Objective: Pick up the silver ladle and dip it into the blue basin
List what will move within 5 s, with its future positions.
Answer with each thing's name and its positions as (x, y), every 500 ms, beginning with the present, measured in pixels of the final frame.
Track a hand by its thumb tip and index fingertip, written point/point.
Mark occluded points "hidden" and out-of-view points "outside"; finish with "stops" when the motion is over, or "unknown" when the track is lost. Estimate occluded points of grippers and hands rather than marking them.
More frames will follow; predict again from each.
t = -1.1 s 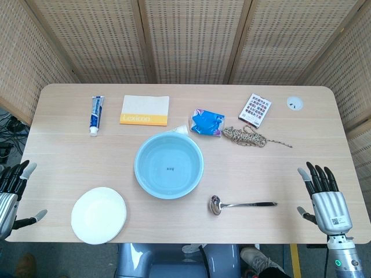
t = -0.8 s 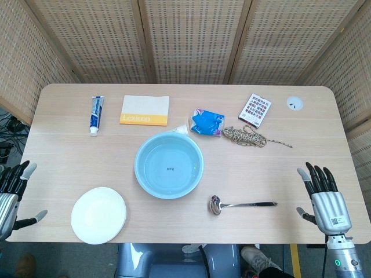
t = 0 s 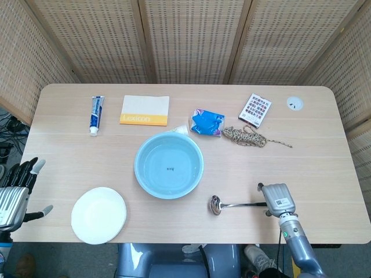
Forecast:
silver ladle: (243, 205) (243, 205) (243, 205) (243, 205) (243, 205) (244, 205) (245, 207) (243, 211) (238, 202) (225, 180) (204, 155)
left robot hand: (52, 206)/(45, 160) (54, 207)/(47, 161) (54, 207)/(47, 161) (54, 207)/(47, 162) (54, 207)/(47, 162) (54, 207)/(47, 162) (54, 207)/(47, 162) (55, 207)/(48, 162) (55, 206)/(49, 160) (55, 202)/(48, 156) (55, 199)/(47, 153)
right robot hand: (267, 211)/(260, 189) (263, 208)/(259, 195) (262, 209)/(259, 198) (262, 209)/(259, 199) (260, 208)/(258, 199) (260, 208)/(257, 200) (260, 207)/(258, 201) (259, 206)/(257, 201) (255, 195)/(252, 190) (243, 172)/(240, 166) (218, 150)/(216, 144)

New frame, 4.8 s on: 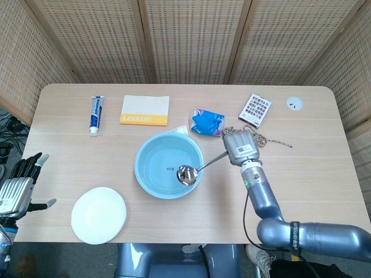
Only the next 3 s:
silver ladle: (212, 162) (192, 146) (192, 145) (188, 149) (186, 160) (190, 156) (193, 150)
right robot hand: (230, 154)/(227, 148) (202, 143)/(199, 137) (200, 140)/(197, 134) (197, 144)/(195, 138) (196, 154)/(194, 148) (199, 153)/(196, 147) (204, 148)/(201, 142)

